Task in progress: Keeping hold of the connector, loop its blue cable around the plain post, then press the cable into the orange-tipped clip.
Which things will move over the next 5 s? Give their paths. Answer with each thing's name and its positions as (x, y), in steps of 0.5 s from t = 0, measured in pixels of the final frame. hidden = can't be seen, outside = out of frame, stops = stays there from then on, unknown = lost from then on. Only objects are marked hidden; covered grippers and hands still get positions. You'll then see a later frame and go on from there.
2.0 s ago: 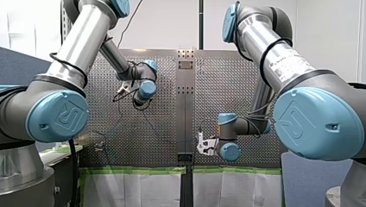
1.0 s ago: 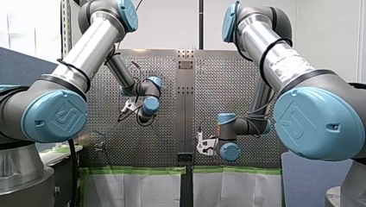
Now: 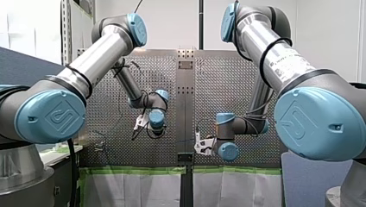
robot's left gripper: (159, 131) (167, 143) (176, 145) (184, 145) (186, 142) (187, 143) (185, 146) (187, 141) (188, 140) (190, 145) (192, 145)
robot's right gripper: (211, 141) (212, 141) (212, 141) (212, 141) (212, 141) (212, 142) (212, 145) (215, 150) (217, 147) (221, 147) (222, 145)

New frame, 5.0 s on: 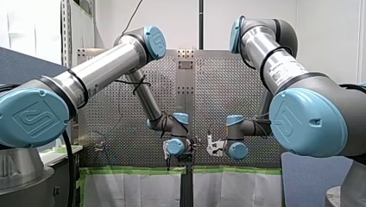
robot's left gripper: (192, 145) (192, 141) (187, 138) (184, 136) (182, 136) (181, 136) (180, 135) (180, 140) (189, 142) (192, 130) (192, 120)
robot's right gripper: (222, 145) (224, 143) (228, 141) (232, 137) (235, 135) (235, 133) (236, 132) (236, 132) (235, 133) (233, 135) (227, 137)

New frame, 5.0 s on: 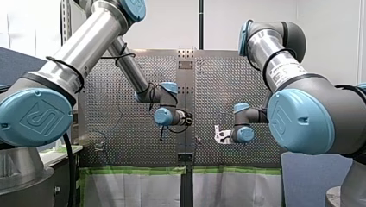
robot's left gripper: (192, 120) (181, 130) (168, 141) (162, 144) (174, 140) (175, 137) (173, 137) (171, 136) (174, 132) (184, 135) (188, 145)
robot's right gripper: (227, 137) (227, 141) (224, 144) (231, 152) (226, 151) (221, 150) stops

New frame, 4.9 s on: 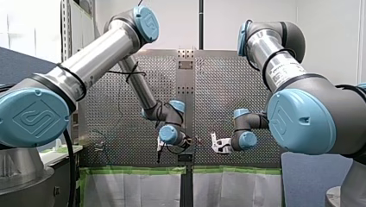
robot's left gripper: (188, 143) (185, 155) (180, 154) (185, 142) (190, 142) (191, 142) (190, 142) (188, 142) (186, 151) (185, 149) (179, 155)
robot's right gripper: (221, 149) (221, 149) (221, 149) (220, 149) (220, 149) (220, 149) (221, 149) (225, 149) (222, 139) (220, 141) (219, 143)

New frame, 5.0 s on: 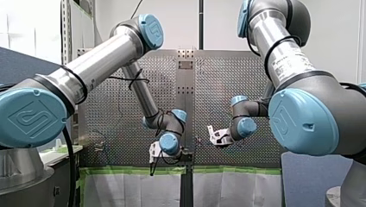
robot's left gripper: (179, 155) (179, 139) (175, 114) (170, 121) (176, 121) (172, 127) (172, 132) (173, 136) (179, 137) stops
robot's right gripper: (219, 143) (219, 143) (216, 143) (216, 143) (216, 143) (216, 143) (215, 140) (211, 141) stops

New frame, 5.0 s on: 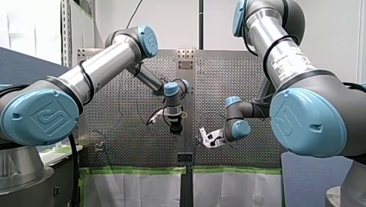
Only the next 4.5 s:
robot's left gripper: (178, 137) (180, 142) (180, 150) (179, 169) (177, 179) (176, 180) (179, 180) (175, 181) (177, 171) (177, 159)

